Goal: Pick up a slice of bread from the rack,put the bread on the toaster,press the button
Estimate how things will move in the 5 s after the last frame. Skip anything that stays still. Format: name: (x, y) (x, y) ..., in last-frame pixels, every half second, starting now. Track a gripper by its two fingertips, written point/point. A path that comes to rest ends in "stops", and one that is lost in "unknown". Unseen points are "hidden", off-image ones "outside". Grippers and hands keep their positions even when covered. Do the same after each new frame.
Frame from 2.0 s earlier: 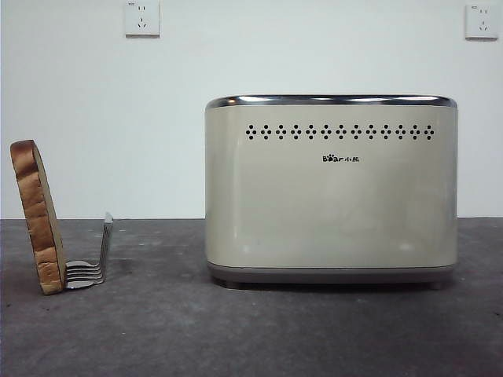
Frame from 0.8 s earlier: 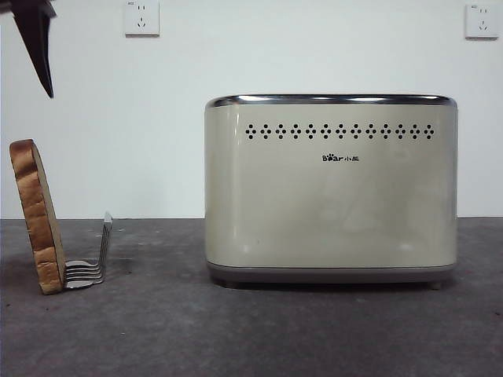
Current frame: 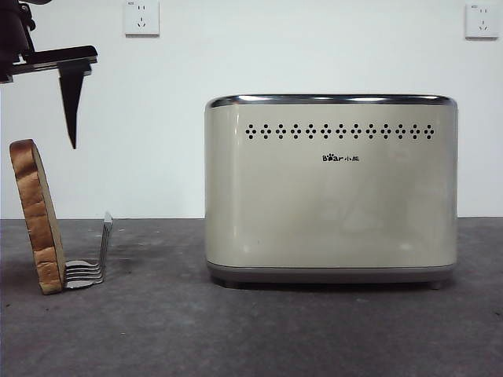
slice of bread: (39, 216) (39, 216) (43, 214) (70, 140) (141, 0) hidden (306, 7) (311, 44) (304, 60) (320, 89) (328, 96)
left gripper: (0, 162)/(75, 149) (9, 165)/(52, 156) (27, 153)/(44, 153) (47, 82)/(61, 88) outside outside outside outside (269, 13)/(273, 13) (294, 53)/(298, 54) (308, 58)/(312, 59)

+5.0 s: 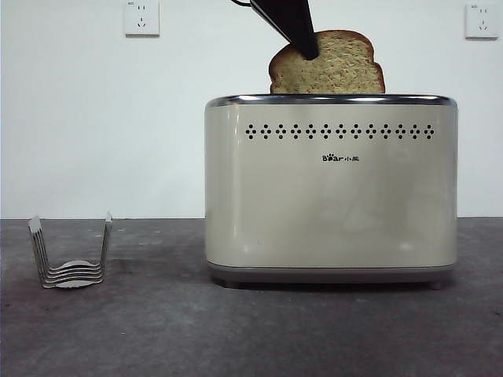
slice of bread: (329, 97) (336, 110) (337, 109) (337, 109) (337, 109) (337, 109) (337, 121) (336, 152) (335, 159) stops
left gripper: (309, 58)/(313, 59) (301, 27)/(325, 13) outside outside outside outside outside outside outside outside outside
right gripper: outside outside outside outside (459, 113)/(461, 116) (449, 134)/(452, 138) (447, 155)/(450, 159) (446, 182)/(449, 185) (444, 196)/(447, 200) (444, 195)/(447, 199) (445, 191)/(448, 195)

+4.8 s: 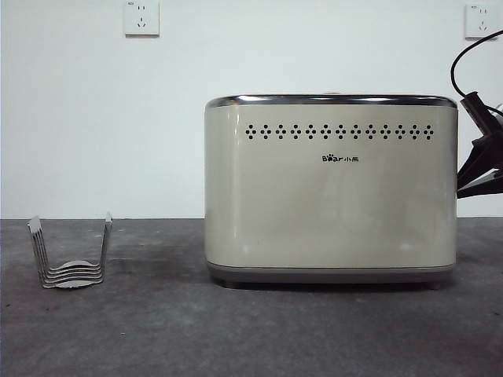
slice of bread: (335, 159) (335, 155) (336, 125) (336, 117) stops
right gripper: (444, 195)/(447, 199) (446, 186)/(449, 190) (448, 124)/(451, 127) outside outside outside outside outside outside outside outside

